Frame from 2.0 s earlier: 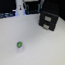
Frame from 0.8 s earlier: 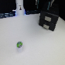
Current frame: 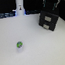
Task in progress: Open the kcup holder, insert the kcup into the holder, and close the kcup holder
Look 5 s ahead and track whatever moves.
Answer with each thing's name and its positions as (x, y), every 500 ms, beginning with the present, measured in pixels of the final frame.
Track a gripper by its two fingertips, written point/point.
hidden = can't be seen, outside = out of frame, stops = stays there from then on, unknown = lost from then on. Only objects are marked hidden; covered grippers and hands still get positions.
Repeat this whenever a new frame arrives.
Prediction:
black k-cup drawer with silver handle: (49, 18) (49, 18) (49, 18) (49, 18) (49, 18) (49, 18) (49, 19) (48, 21) (47, 22) (47, 24) (46, 25)
robot gripper with teal fingertips: (44, 7)/(53, 10) (45, 11)/(54, 15) (45, 16)/(53, 20) (45, 19)/(52, 22) (44, 20)/(52, 23) (45, 20)/(51, 22) (44, 22)/(50, 24) (43, 25)/(50, 27) (42, 28)/(49, 31) (41, 31)/(48, 35) (38, 32)/(46, 38)

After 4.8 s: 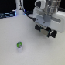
robot gripper with teal fingertips: (40, 32)/(48, 37) (36, 33)/(45, 40) (33, 33)/(41, 43) (30, 34)/(35, 46) (26, 36)/(29, 48) (22, 40)/(23, 50) (19, 43)/(19, 53) (19, 44)/(18, 54) (18, 45)/(17, 53) (19, 44)/(19, 49) (23, 35)/(24, 40)

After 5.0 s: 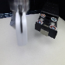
white k-cup with green lid: hidden (31, 28) (39, 19) (45, 15) (49, 14) (50, 15) (50, 16) (49, 17) (49, 17) (49, 16) (49, 17)
robot gripper with teal fingertips: (23, 35)/(24, 40) (29, 25)/(31, 31) (36, 16)/(41, 21) (42, 13)/(48, 16) (46, 12)/(52, 15) (47, 13)/(53, 15) (47, 14)/(53, 16) (46, 16)/(52, 18) (46, 16)/(52, 18) (47, 15)/(52, 17) (46, 16)/(52, 18)

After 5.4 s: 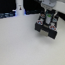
white k-cup with green lid: (49, 19) (49, 17) (49, 17) (48, 17) (48, 18) (48, 20) (48, 20) (47, 21) (47, 21) (47, 21) hidden
robot gripper with teal fingertips: (46, 17)/(51, 19) (46, 16)/(52, 18) (46, 15)/(52, 17) (46, 16)/(51, 18) (45, 17)/(51, 20) (45, 19)/(51, 21) (45, 19)/(53, 21) (45, 17)/(55, 20) (44, 17)/(55, 20) (42, 21)/(54, 25) (41, 28)/(54, 34)

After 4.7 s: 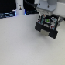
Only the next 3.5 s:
black k-cup drawer with silver handle: (47, 25) (47, 26) (47, 25) (47, 24) (48, 22) (48, 20) (49, 19) (49, 18)
robot gripper with teal fingertips: (41, 24)/(54, 29) (41, 30)/(53, 36) (41, 32)/(52, 36) (42, 31)/(52, 33) (44, 29)/(53, 31) (46, 26)/(55, 27) (49, 23)/(57, 23) (50, 20)/(58, 21)

